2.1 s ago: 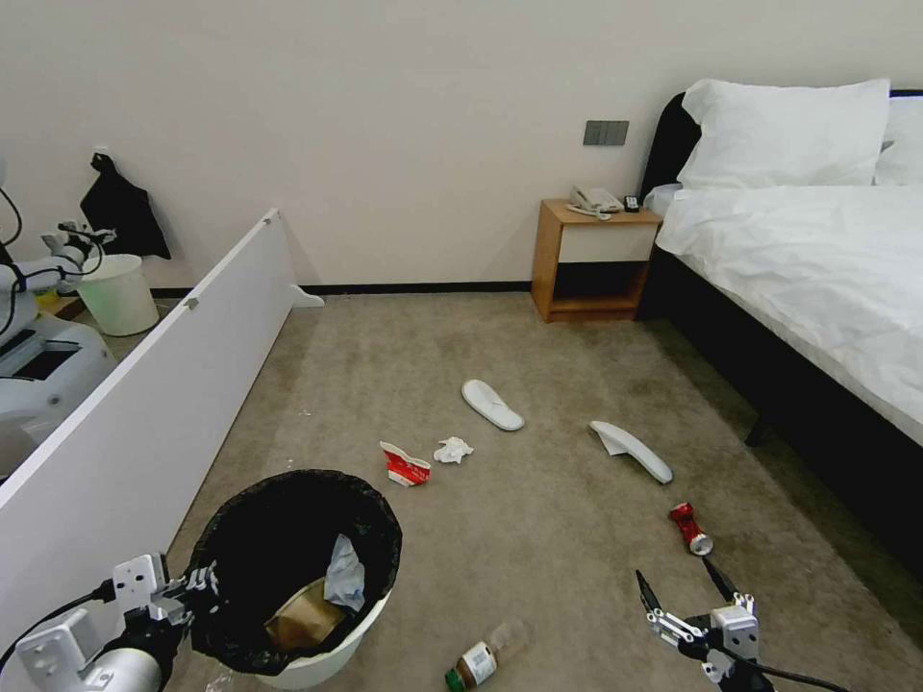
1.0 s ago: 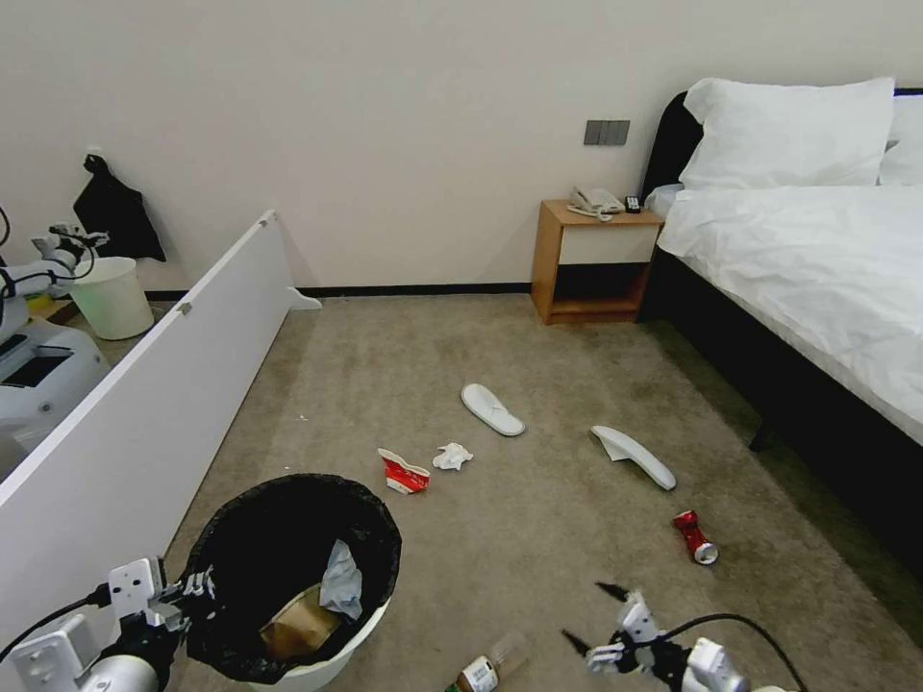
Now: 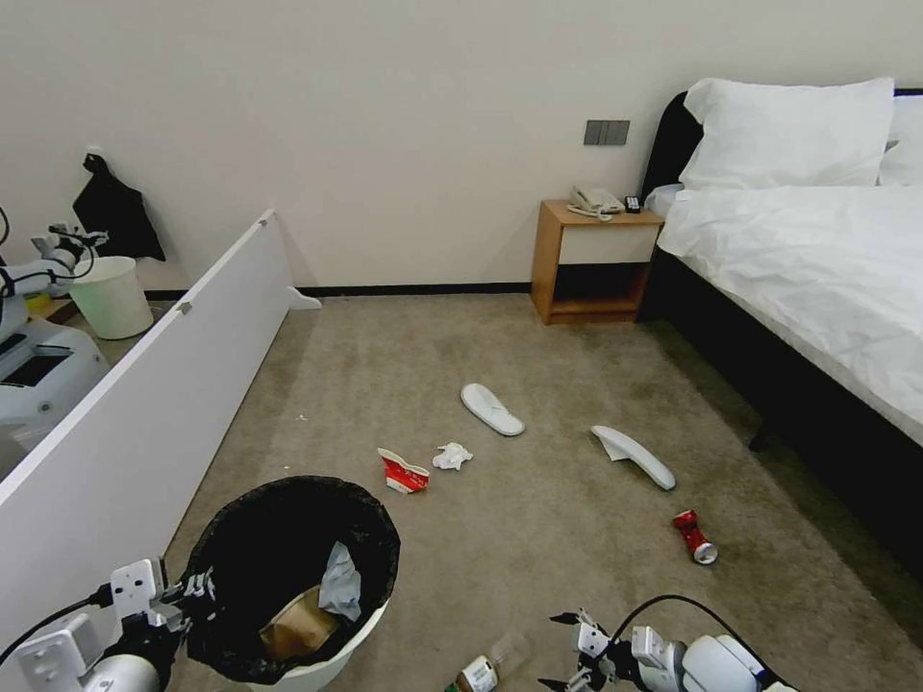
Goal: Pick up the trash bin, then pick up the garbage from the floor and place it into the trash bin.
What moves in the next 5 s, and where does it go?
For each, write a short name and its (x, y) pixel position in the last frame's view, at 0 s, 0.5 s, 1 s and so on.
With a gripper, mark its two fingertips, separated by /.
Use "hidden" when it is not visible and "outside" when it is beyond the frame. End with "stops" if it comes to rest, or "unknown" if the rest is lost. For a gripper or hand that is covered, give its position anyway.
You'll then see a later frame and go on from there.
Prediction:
robot's right gripper: (555, 622)/(543, 683) (544, 608)/(531, 665) (519, 592)/(506, 648) (491, 590)/(479, 647) (471, 607)/(465, 669) (481, 633)/outside (485, 645)/outside (486, 642)/outside (486, 647)/outside (492, 660)/outside (492, 672)/outside

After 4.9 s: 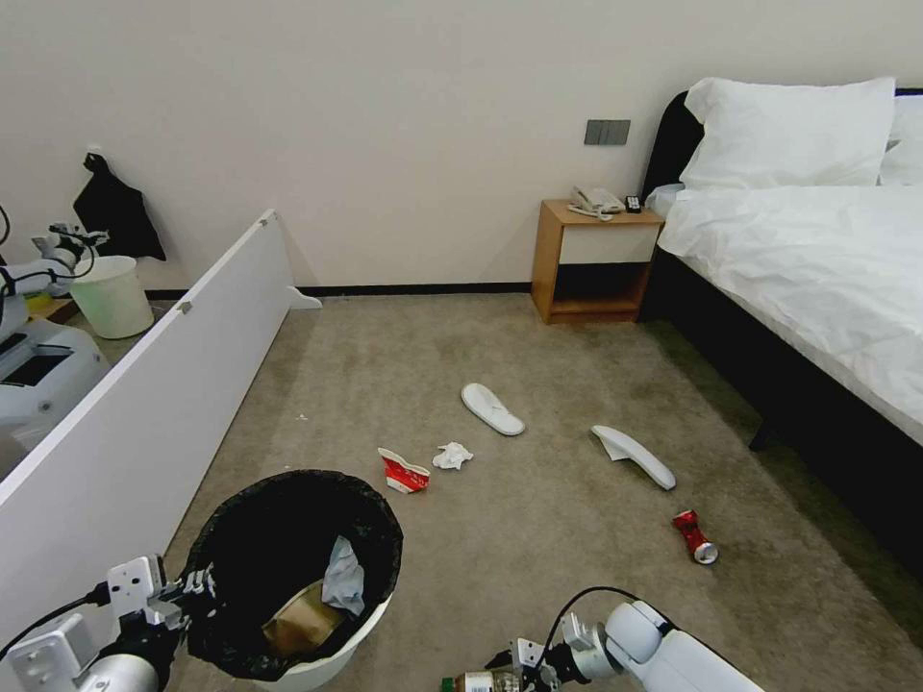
white trash bin with black liner: (294, 582) (297, 585) (300, 587) (321, 597) (342, 607) (348, 613) (358, 613) (362, 614) stops
plastic bottle with green cap: (490, 686) (498, 663) (505, 640) (536, 561) (568, 481) (495, 415) (391, 431) (348, 491) (322, 527) (320, 532) (326, 551)
robot's left gripper: (208, 560)/(212, 559) (208, 561)/(212, 559) (214, 563)/(217, 562) (232, 562)/(236, 561) (261, 571)/(264, 571) (267, 577)/(270, 576) (277, 580)/(280, 579) (280, 578)/(283, 577) (282, 585)/(285, 584) stops
robot's right gripper: (492, 668)/outside (491, 682)/outside (501, 646)/(500, 664) (538, 527)/(533, 543) (562, 472)/(555, 492) (489, 410)/(484, 433) (383, 429)/(381, 453) (324, 496)/(321, 522) (324, 516)/(320, 541) (321, 524)/(316, 548) (327, 523)/(319, 558)

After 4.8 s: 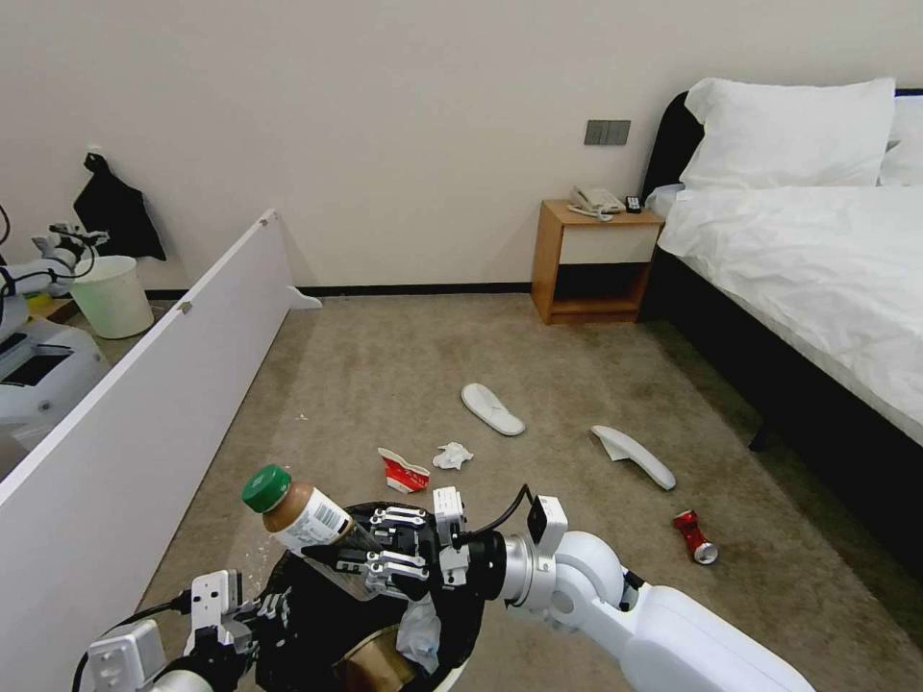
white trash bin with black liner: (371, 617) (365, 610) (360, 603) (340, 603) (318, 606) (310, 611) (301, 615) (294, 618) stops
plastic bottle with green cap: (319, 536) (338, 572) (357, 608) (343, 613) (324, 610) (317, 614) (309, 617) (302, 620) stops
robot's left gripper: (289, 584)/(292, 583) (285, 579)/(289, 578) (280, 573)/(283, 572) (261, 569)/(264, 568) (234, 577)/(237, 576) (207, 595)/(211, 593) stops
robot's right gripper: (320, 530)/(315, 554) (336, 514)/(322, 575) (345, 511)/(328, 590) (508, 401)/(470, 443) (708, 476)/(642, 497) (762, 552)/(684, 561) (768, 585)/(690, 591) (711, 592)/(641, 608) (693, 593)/(626, 614) stops

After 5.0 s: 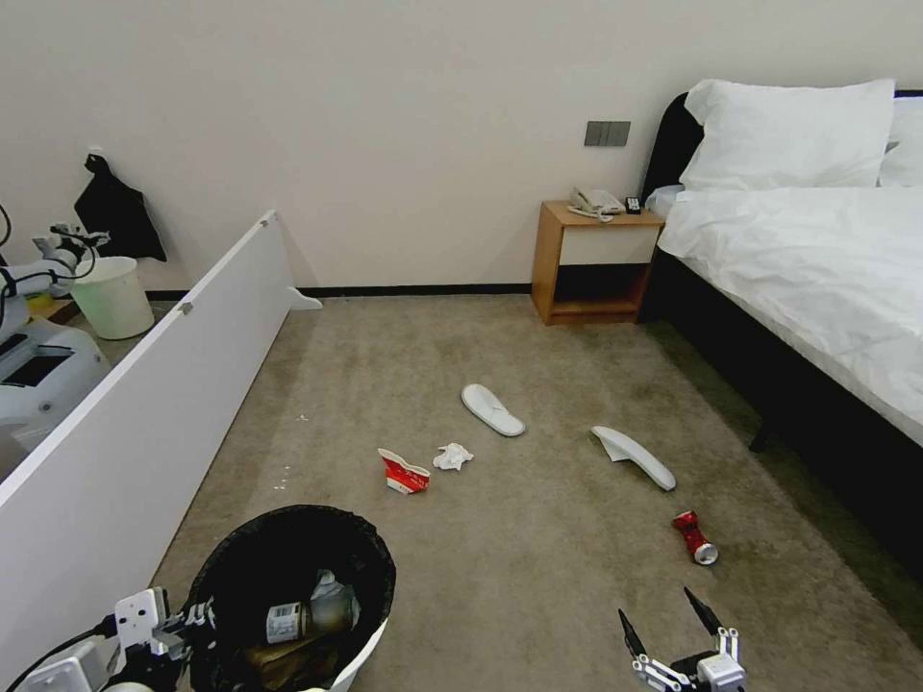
white trash bin with black liner: (290, 617) (291, 619) (293, 619) (293, 618) (293, 617) (293, 617) (294, 619) (303, 628) (307, 631) (292, 607) (287, 595)
plastic bottle with green cap: (298, 619) (300, 620) (300, 620) (300, 620) (300, 620) (300, 620) (302, 622) (311, 632) (316, 634) (301, 610) (296, 599)
robot's left gripper: (209, 594)/(212, 593) (211, 595)/(214, 594) (211, 595)/(215, 594) (212, 595)/(215, 594) (212, 595)/(215, 594) (212, 595)/(215, 594) (213, 593)/(217, 592) (223, 604)/(226, 603) (231, 607)/(234, 605) (205, 563)/(208, 562) (206, 569)/(209, 568)
robot's right gripper: (689, 598)/(623, 618) (687, 600)/(622, 620) (685, 600)/(620, 621) (683, 600)/(618, 621) (681, 601)/(616, 622) (679, 601)/(615, 623) (681, 600)/(616, 622) (685, 606)/(620, 626) (727, 611)/(656, 625) (790, 622)/(710, 628) (794, 626)/(713, 631)

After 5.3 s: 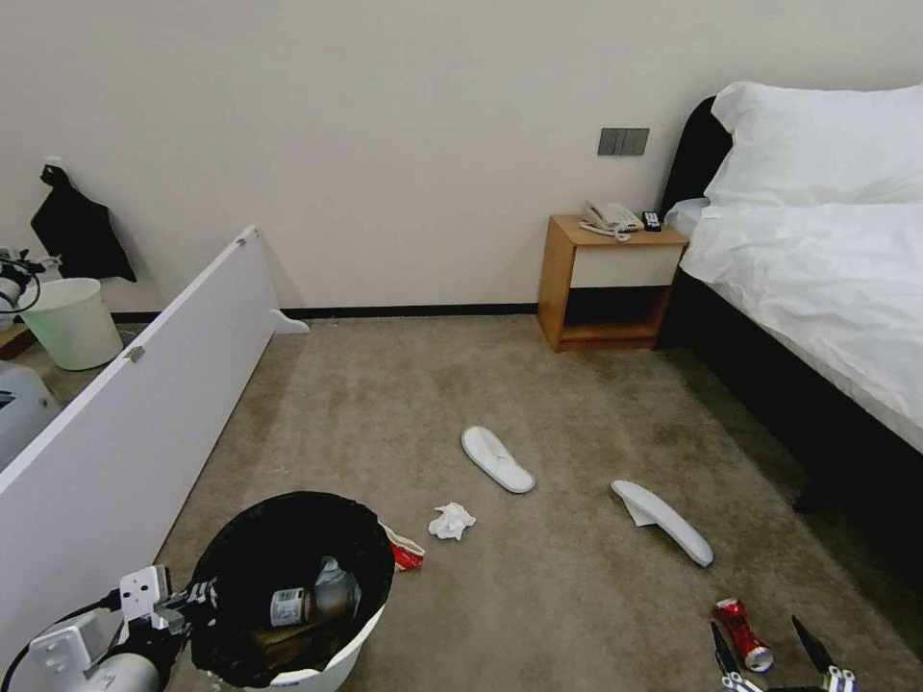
robot's right gripper: (797, 627)/(716, 632) (797, 628)/(716, 632) (796, 629)/(715, 632) (788, 628)/(708, 632) (765, 620)/(688, 626) (728, 613)/(657, 628) (712, 614)/(643, 633) stops

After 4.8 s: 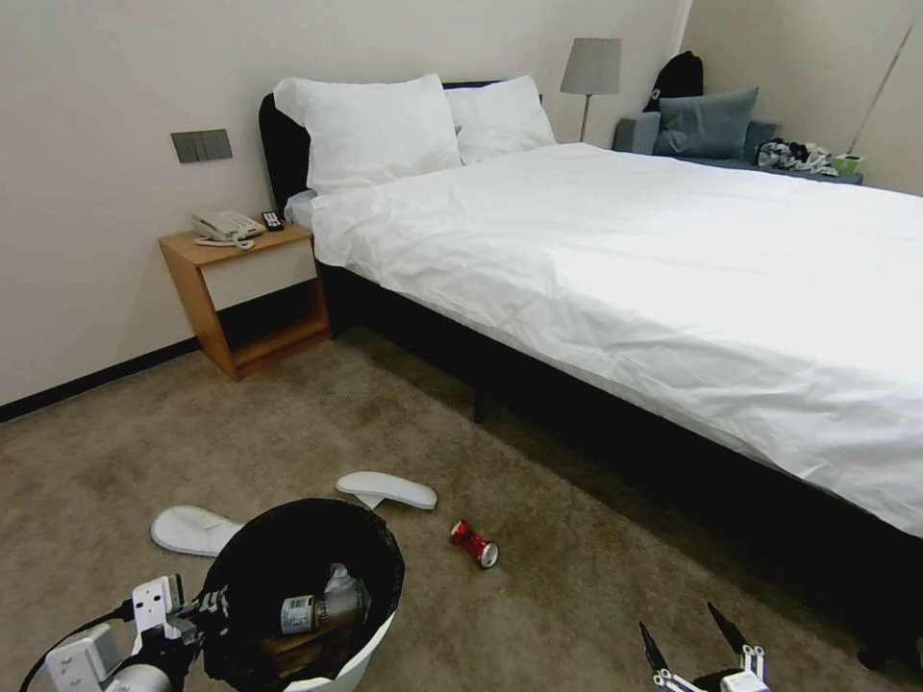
white trash bin with black liner: (303, 607) (303, 607) (302, 609) (302, 610) (304, 612) (304, 613) (305, 614) (298, 621) (292, 627) stops
plastic bottle with green cap: (310, 611) (312, 611) (310, 613) (309, 614) (311, 616) (312, 617) (313, 618) (305, 624) (298, 630) stops
robot's left gripper: (224, 583)/(228, 582) (225, 583)/(228, 582) (224, 584)/(227, 583) (224, 585)/(227, 584) (226, 587)/(229, 586) (227, 587)/(230, 586) (228, 589)/(231, 587) (219, 596)/(222, 595) (212, 604)/(215, 602) stops
robot's right gripper: (713, 614)/(644, 632) (712, 612)/(644, 631) (710, 613)/(642, 632) (707, 612)/(640, 631) (706, 611)/(639, 630) (705, 611)/(639, 630) (702, 610)/(636, 629) (667, 582)/(606, 596) (585, 553)/(535, 574) (540, 578)/(498, 613) (509, 594)/(473, 638)

